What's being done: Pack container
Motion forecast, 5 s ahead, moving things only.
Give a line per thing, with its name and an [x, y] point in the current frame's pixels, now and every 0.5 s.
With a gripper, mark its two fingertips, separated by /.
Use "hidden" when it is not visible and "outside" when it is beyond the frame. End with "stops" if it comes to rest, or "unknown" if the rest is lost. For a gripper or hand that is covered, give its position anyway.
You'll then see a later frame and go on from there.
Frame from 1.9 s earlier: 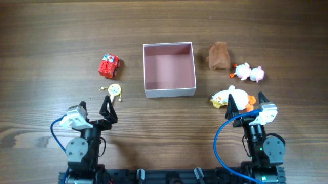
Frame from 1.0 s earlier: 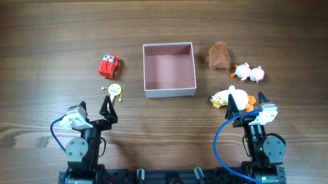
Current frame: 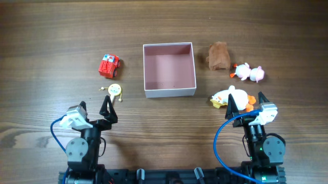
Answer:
brown plush animal: [219, 56] [219, 56] [219, 56] [219, 56] [219, 56] [219, 56] [222, 56] [225, 54] [219, 63] [216, 67] [220, 64]
robot's right gripper: [231, 95]/[259, 93] [231, 95]/[258, 93] [238, 90]/[266, 90] [236, 59]/[265, 60] [218, 60]/[243, 56] [206, 57]/[229, 50] [226, 50]/[226, 50] [228, 46]/[229, 45] [219, 62]/[220, 62] [208, 62]/[230, 60] [218, 66]/[219, 66]

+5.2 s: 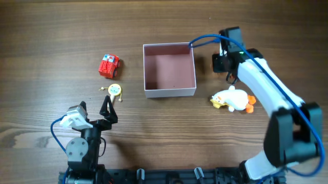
brown plush animal: [222, 61] [200, 49] [171, 67] [170, 68] [173, 66] [176, 63] [180, 52] [182, 50] [181, 61] stops
robot's right gripper: [223, 60]/[225, 60] [198, 51]/[201, 50] [171, 71]/[172, 68] [171, 70]/[171, 66] [173, 58]/[176, 57] [179, 56]/[182, 55] [182, 53]/[185, 53] [181, 52]/[185, 52] [178, 60]/[182, 60] [176, 60]/[185, 59] [172, 60]/[189, 59]

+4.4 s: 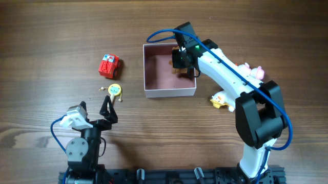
white plush duck with yellow hat: [233, 99] [233, 99] [233, 99] [233, 99] [233, 99] [233, 99] [233, 99] [233, 100] [232, 98] [234, 91] [233, 66]
robot's right gripper: [177, 60]/[185, 59] [172, 60]/[189, 59] [171, 57]/[189, 56] [170, 53]/[170, 53] [179, 57]/[179, 57] [232, 59]/[233, 59] [221, 84]/[245, 93] [221, 92]/[244, 103] [235, 96]/[236, 96] [237, 96]/[238, 96] [244, 67]/[245, 67]

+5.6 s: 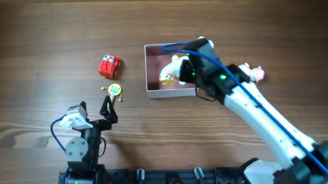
white plush duck with yellow hat: [182, 68] [177, 73] [178, 76] [178, 79] stops
robot's right gripper: [186, 68]/[186, 68] [182, 71]/[182, 71] [182, 77]/[183, 77] [181, 79]/[182, 80] [173, 76]/[187, 79] [172, 58]/[190, 60] [221, 47]/[244, 52] [245, 60]/[270, 66] [244, 69]/[268, 73] stops

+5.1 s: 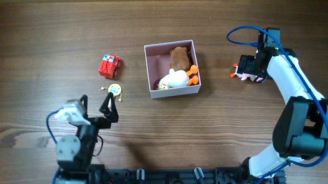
red toy truck: [109, 66] [109, 66] [109, 66] [109, 66] [110, 65] [111, 65] [112, 64] [142, 45] [162, 60] [158, 65] [155, 65]
robot's left gripper: [86, 95]/[110, 93] [87, 52]/[113, 46] [91, 54]/[116, 51] [97, 63]/[120, 66] [100, 63]/[120, 66] [106, 65]/[118, 67] [107, 62]/[116, 63] [148, 43]/[159, 45] [156, 62]/[167, 60] [150, 64]/[160, 63] [149, 60]/[159, 59]

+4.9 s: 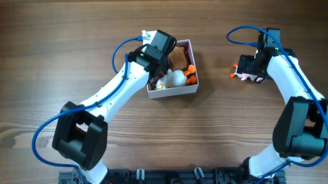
robot's left gripper: [148, 59]/[159, 59] [150, 63]/[160, 61] [147, 63]/[157, 61] [146, 63]/[159, 60] [148, 56]/[158, 55] [167, 62]/[167, 62] [162, 70]/[162, 70] [158, 68]/[161, 68] [119, 74]/[131, 72] [103, 90]/[116, 88] [107, 103]/[120, 102]

